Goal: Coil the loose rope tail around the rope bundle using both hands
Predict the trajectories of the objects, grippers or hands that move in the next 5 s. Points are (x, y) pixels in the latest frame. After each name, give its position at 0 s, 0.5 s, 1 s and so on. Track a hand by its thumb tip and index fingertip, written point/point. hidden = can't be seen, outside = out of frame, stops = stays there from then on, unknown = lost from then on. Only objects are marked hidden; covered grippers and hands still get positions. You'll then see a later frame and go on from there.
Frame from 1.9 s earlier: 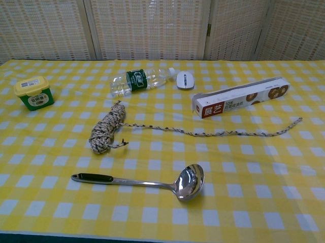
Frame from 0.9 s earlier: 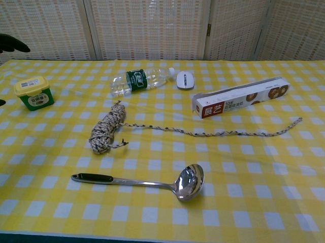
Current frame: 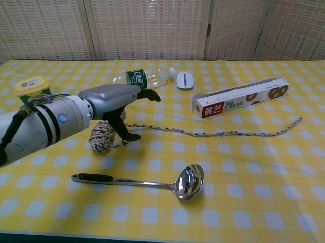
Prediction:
speckled rope bundle: (117, 128) (116, 129) (114, 129) (113, 129) (112, 130) (111, 130) (112, 118) (112, 117) (111, 121) (111, 124) (109, 125)
left robot hand: (140, 137)/(160, 100) (114, 136)/(131, 98) (101, 136)/(113, 109) (95, 135)/(103, 117) (96, 135)/(101, 121) (95, 135)/(100, 121) (97, 123)/(103, 108) (97, 123)/(102, 107) (96, 128)/(102, 111) (95, 130)/(101, 113) (93, 131)/(99, 114)
right robot hand: outside outside outside outside outside outside outside (301, 113)/(287, 108) (277, 131)/(268, 121) (271, 136)/(267, 128) (267, 135)/(265, 130)

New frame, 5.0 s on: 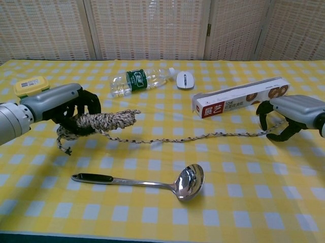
speckled rope bundle: (109, 125) (109, 123) (127, 110) (156, 110) (169, 108) (147, 73) (116, 40) (123, 44) (145, 75) (159, 102) (159, 115)
left robot hand: (93, 131)/(99, 114) (94, 129)/(99, 113) (113, 118)/(119, 99) (145, 117)/(150, 98) (164, 116)/(164, 97) (144, 80)/(138, 69) (117, 38)/(109, 32) (119, 47)/(113, 26) (136, 85)/(139, 58) (151, 113)/(157, 89) (155, 126)/(155, 106)
right robot hand: (267, 135)/(265, 130) (267, 134)/(266, 129) (255, 110)/(255, 105) (215, 75)/(215, 70) (178, 55)/(178, 50) (216, 69)/(216, 63) (246, 97)/(246, 91) (224, 74)/(223, 73) (188, 50)/(188, 48) (161, 41)/(163, 38) (148, 51)/(151, 47)

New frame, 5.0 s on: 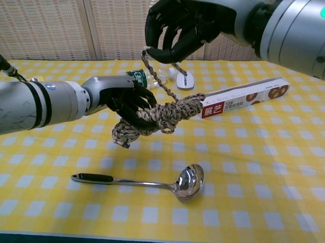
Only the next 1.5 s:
speckled rope bundle: (159, 115) (140, 75) (115, 38) (103, 41)
left robot hand: (155, 126)/(155, 106) (142, 82)/(134, 70) (117, 39)/(109, 29) (104, 45)/(96, 29)
right robot hand: (148, 51)/(151, 47) (174, 73)/(176, 68) (202, 69)/(177, 35) outside

